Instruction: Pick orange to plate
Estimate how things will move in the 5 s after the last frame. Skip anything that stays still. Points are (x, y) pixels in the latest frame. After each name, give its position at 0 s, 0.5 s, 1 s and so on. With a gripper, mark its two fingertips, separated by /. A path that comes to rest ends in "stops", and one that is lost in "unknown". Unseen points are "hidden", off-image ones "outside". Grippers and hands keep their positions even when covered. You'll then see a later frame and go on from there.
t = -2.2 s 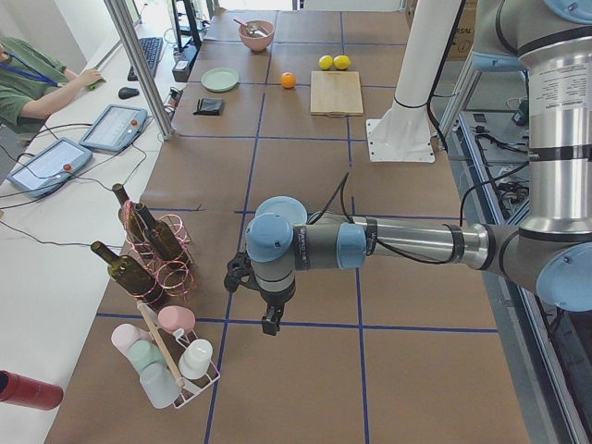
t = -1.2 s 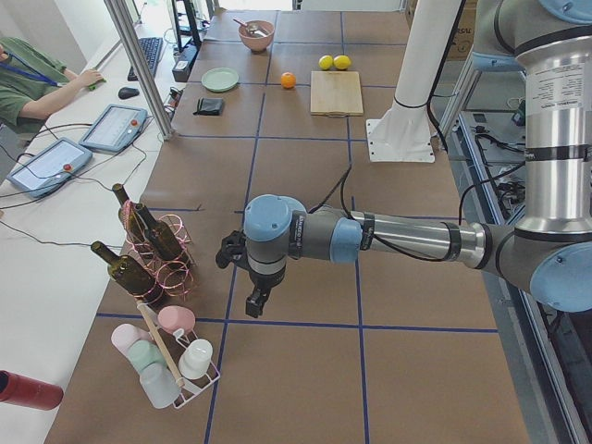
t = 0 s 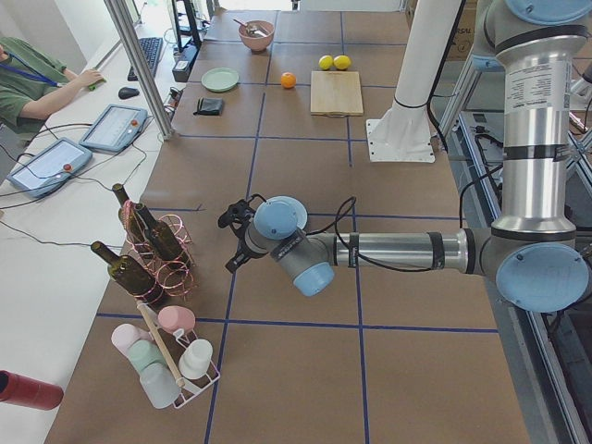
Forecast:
light blue plate: (281, 217) (281, 217) (281, 217) (281, 217) (281, 217) (281, 217) (278, 199) (274, 176) (273, 152) (277, 131) (280, 132)
left gripper: (228, 271)/(231, 265) (249, 260)/(251, 254) (268, 250)/(270, 243) (272, 249)/(274, 242) (276, 248)/(278, 241) (278, 248)/(279, 242) (275, 227)/(276, 222) (270, 201)/(271, 196) (269, 173)/(270, 169) (276, 149)/(277, 145) (279, 150)/(280, 145)

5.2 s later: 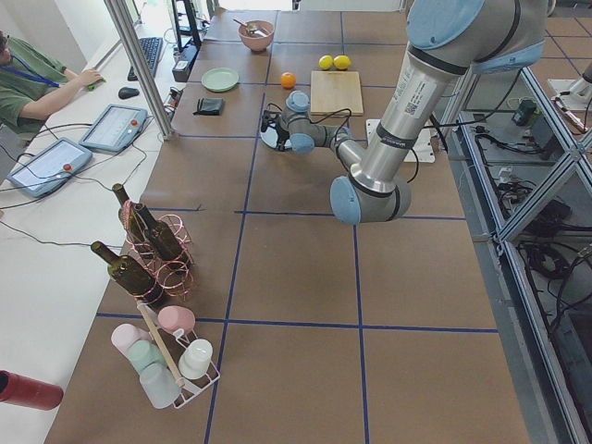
left gripper: (280, 151)/(281, 145) (262, 161)/(264, 157) (243, 172)/(247, 168) (239, 215)/(244, 212) (249, 286)/(254, 283) (256, 334)/(261, 331) stops
right gripper: outside outside outside outside outside (282, 53)/(281, 49) (288, 72)/(287, 67) (290, 81)/(289, 76) (291, 85)/(290, 79) (289, 88)/(288, 82) (285, 93)/(285, 88)

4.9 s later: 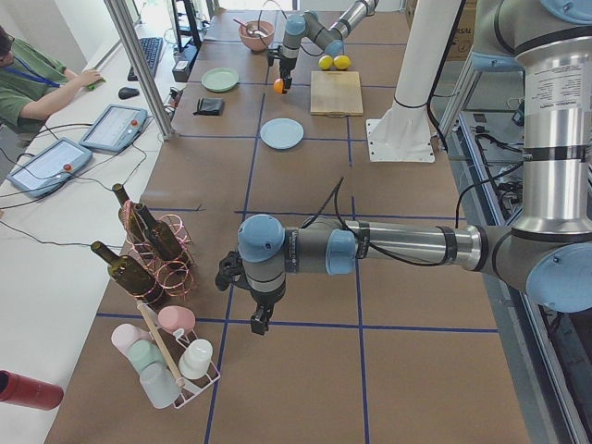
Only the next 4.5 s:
orange: (281, 86) (279, 106) (277, 126) (278, 131) stops
left gripper: (257, 334)/(263, 330) (257, 334)/(262, 330) (256, 333)/(262, 329) (256, 332)/(262, 328) (258, 333)/(263, 329) (259, 333)/(265, 330) (261, 334)/(266, 330) (264, 332)/(270, 329) (267, 331)/(273, 327) (271, 329)/(276, 326)
right gripper: (286, 91)/(285, 85) (283, 111)/(282, 105) (280, 131)/(280, 125) (281, 138)/(281, 130) (276, 99)/(276, 93) (271, 61)/(271, 56) (267, 22)/(266, 18) outside outside outside

